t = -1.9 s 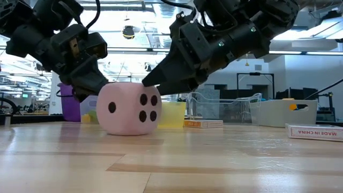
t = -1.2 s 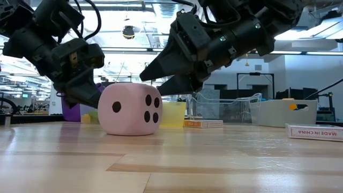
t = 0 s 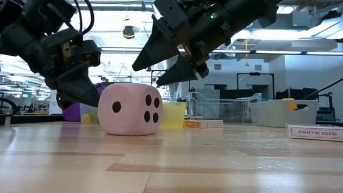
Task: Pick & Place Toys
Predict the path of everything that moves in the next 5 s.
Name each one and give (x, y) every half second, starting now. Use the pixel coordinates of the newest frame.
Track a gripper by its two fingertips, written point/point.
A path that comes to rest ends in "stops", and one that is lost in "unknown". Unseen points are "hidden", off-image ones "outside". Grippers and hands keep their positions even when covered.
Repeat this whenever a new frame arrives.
pink plush die: (130, 109) (128, 109) (137, 90) (147, 71) (156, 53) (167, 68) (160, 93) (156, 86) (168, 106) (163, 111) (163, 111)
robot's left gripper: (104, 105)/(104, 105) (109, 99)/(109, 99) (111, 99)/(111, 99) (113, 95)/(113, 95) (111, 39)/(111, 39) (102, 44)/(102, 44) (103, 49)/(103, 49) (103, 51)/(103, 51) (105, 48)/(105, 48) stops
robot's right gripper: (135, 69)/(158, 84) (132, 91)/(155, 101) (120, 105)/(148, 110) (126, 104)/(150, 109) (147, 51)/(167, 60) (158, 63)/(176, 71) (152, 87)/(168, 90) (148, 72)/(161, 78) (155, 75)/(168, 78) (160, 20)/(167, 30) outside

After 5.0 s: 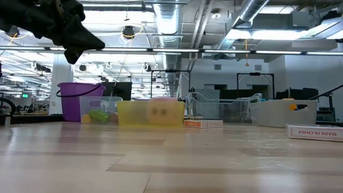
robot's left gripper: (105, 46)/(105, 46) (105, 46)/(105, 46) (105, 46)/(105, 46) (106, 44)/(106, 44) (106, 43)/(106, 43) (107, 41)/(107, 41) (110, 32)/(110, 32) (111, 23)/(111, 23) (112, 15)/(112, 15) (119, 23)/(119, 23) (125, 35)/(125, 35)
robot's right gripper: outside outside outside outside outside outside outside/(169, 14) (280, 39)/(291, 44) (302, 51)/(319, 71) (334, 96)/outside (314, 103)/(326, 113)

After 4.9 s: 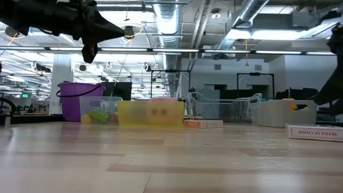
red and white card box: (323, 132) (323, 132) (315, 133) (301, 133) (288, 134) (282, 134) (282, 134) (282, 134) (280, 134) (276, 135) (237, 90)
robot's right gripper: (318, 102)/(331, 113) (307, 110)/(319, 115) (313, 126)/(326, 137) outside/(340, 126) (324, 89)/(315, 118) (304, 94)/(301, 113) (296, 100)/(298, 121) (297, 111)/(296, 126) (289, 147)/(277, 139) (274, 151)/(272, 143) (230, 92)/(242, 98)

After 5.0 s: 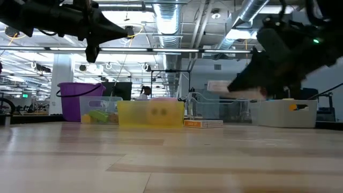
red and white card box: (237, 90) (232, 73) (235, 99) (235, 117) (234, 121) stops
pink and white card box: hidden hidden hidden hidden hidden hidden hidden hidden hidden (15, 131) (50, 129)
robot's left gripper: (128, 34)/(128, 34) (129, 42)/(129, 42) (129, 42)/(129, 42) (129, 42)/(129, 42) (128, 36)/(128, 36) (122, 27)/(122, 27) (94, 60)/(94, 60) outside outside outside (91, 113)/(91, 113)
robot's right gripper: (230, 92)/(242, 98) (223, 74)/(237, 77) (229, 91)/(247, 90) (209, 77)/(225, 82) (208, 85)/(222, 96) (191, 98)/(205, 110) (177, 97)/(191, 110) (181, 105)/(195, 116) (182, 106)/(196, 117) (182, 106)/(196, 118) (180, 101)/(193, 114)

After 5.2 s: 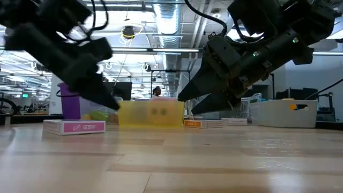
pink and white card box: (74, 127) (74, 127) (87, 127) (106, 127) (129, 127) (130, 127) (130, 127) (132, 127) (137, 127) (140, 127) (140, 123)
robot's left gripper: (117, 108)/(117, 108) (96, 89)/(96, 89) (61, 123)/(61, 123) (98, 123)/(98, 123) (126, 116)/(126, 116) (127, 72)/(127, 72) (106, 108)/(106, 108) (109, 129)/(109, 129) (108, 128)/(108, 128) (114, 123)/(114, 123) (118, 119)/(118, 119)
robot's right gripper: (179, 100)/(192, 113) (181, 101)/(193, 114) (179, 99)/(192, 113) (179, 97)/(191, 111) (179, 96)/(188, 106) (175, 94)/(187, 103) (166, 115)/(181, 115) (151, 119)/(167, 116) (143, 133)/(160, 131) (144, 135)/(161, 132) (148, 136)/(161, 134)

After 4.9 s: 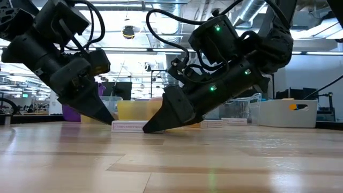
pink and white card box: (139, 127) (146, 108) (188, 72) (213, 65) (213, 100) (212, 119) stops
robot's left gripper: (116, 121)/(116, 121) (125, 97)/(125, 97) (119, 31)/(119, 31) (110, 39)/(110, 39) (110, 39)/(110, 39) (110, 39)/(110, 39) (117, 38)/(117, 38) (163, 70)/(163, 70) (152, 73)/(152, 73) (150, 69)/(150, 69) (150, 69)/(150, 69)
robot's right gripper: (147, 136)/(161, 134) (154, 113)/(167, 115) (182, 47)/(197, 53) (214, 56)/(230, 59) (209, 77)/(227, 76) (202, 73)/(221, 73) (193, 57)/(209, 57) (200, 74)/(217, 77) (209, 93)/(214, 94) (212, 98)/(212, 98) (202, 124)/(202, 124)

